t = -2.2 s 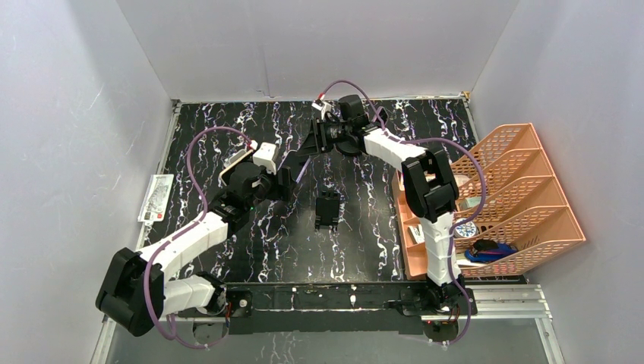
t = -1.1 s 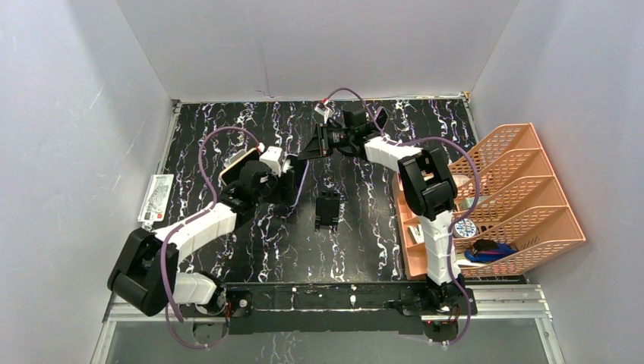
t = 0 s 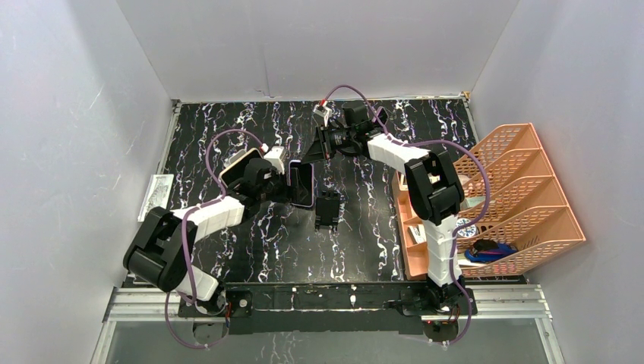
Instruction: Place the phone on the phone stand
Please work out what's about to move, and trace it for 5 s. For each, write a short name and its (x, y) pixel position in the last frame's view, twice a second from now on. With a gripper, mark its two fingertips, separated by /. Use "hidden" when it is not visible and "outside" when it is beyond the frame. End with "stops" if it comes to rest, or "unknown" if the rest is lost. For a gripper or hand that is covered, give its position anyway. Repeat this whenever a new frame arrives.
phone in lavender case: (302, 184) (301, 176) (299, 168) (298, 176) (300, 177) (300, 178) (299, 179) (301, 182) (303, 182) (304, 168) (306, 151)
robot's left gripper: (288, 190)/(307, 192) (293, 191)/(312, 194) (277, 197)/(300, 199) (272, 192)/(296, 193) (271, 195)/(295, 195) (270, 197)/(294, 197) (268, 200)/(292, 201) (268, 200)/(292, 201) (266, 202)/(290, 202) (266, 182)/(289, 182) (287, 180)/(304, 184)
robot's right gripper: (301, 161)/(302, 161) (301, 153)/(302, 153) (299, 146)/(300, 145) (295, 158)/(296, 156) (300, 157)/(302, 156) (298, 160)/(299, 159) (295, 165)/(297, 163) (296, 175)/(299, 171) (298, 174)/(299, 172) (304, 155)/(306, 153) (315, 137)/(317, 136)

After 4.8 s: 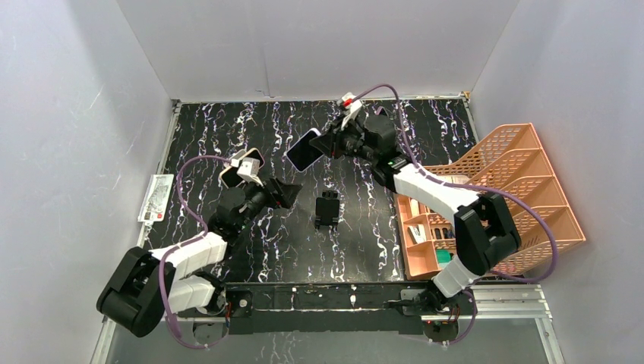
phone in lavender case: (305, 150) (307, 155) (314, 166) (322, 180) (322, 192) (322, 208) (322, 221) (328, 209) (329, 204) (326, 205) (323, 200)
robot's left gripper: (282, 181)/(300, 184) (290, 174)/(300, 178) (304, 179)/(308, 182) (304, 190)/(304, 190) (301, 198)/(301, 199) (298, 192)/(298, 192) stops
robot's right gripper: (311, 140)/(312, 139) (315, 144)/(316, 143) (324, 156)/(325, 155) (332, 169)/(333, 167) (335, 189)/(335, 188) (329, 223)/(330, 222) (330, 223)/(331, 222) (338, 209)/(339, 208) (340, 200)/(341, 199) (334, 206)/(334, 204) (332, 202)/(334, 200)

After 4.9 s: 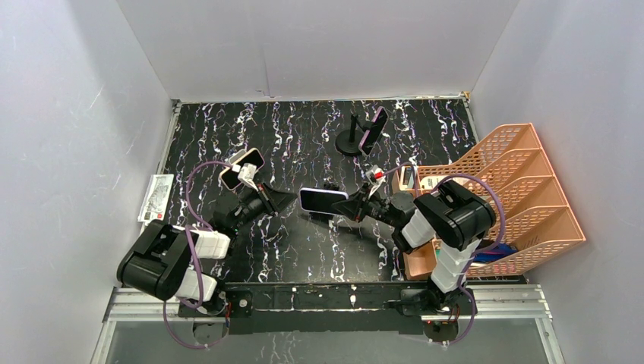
phone in lavender case: (324, 201) (320, 191) (322, 179) (322, 174) stops
small black folding phone stand: (325, 202) (324, 192) (326, 180) (326, 174) stops
robot's left gripper: (296, 194)/(297, 194) (295, 193)/(296, 194) (273, 182)/(278, 183) (254, 194)/(278, 191) (249, 193)/(274, 188) (249, 193)/(274, 189) (250, 194)/(275, 190) (252, 194)/(277, 191) (253, 195)/(278, 192) (254, 191)/(279, 187) (243, 153)/(273, 152)
robot's right gripper: (333, 202)/(334, 201) (329, 192)/(330, 191) (328, 182)/(330, 180) (328, 178)/(330, 177) (327, 173)/(329, 172) (327, 173)/(329, 172) (328, 181)/(333, 178) (327, 182)/(337, 178) (332, 189)/(345, 182) (353, 183)/(374, 178) (361, 152)/(387, 152)

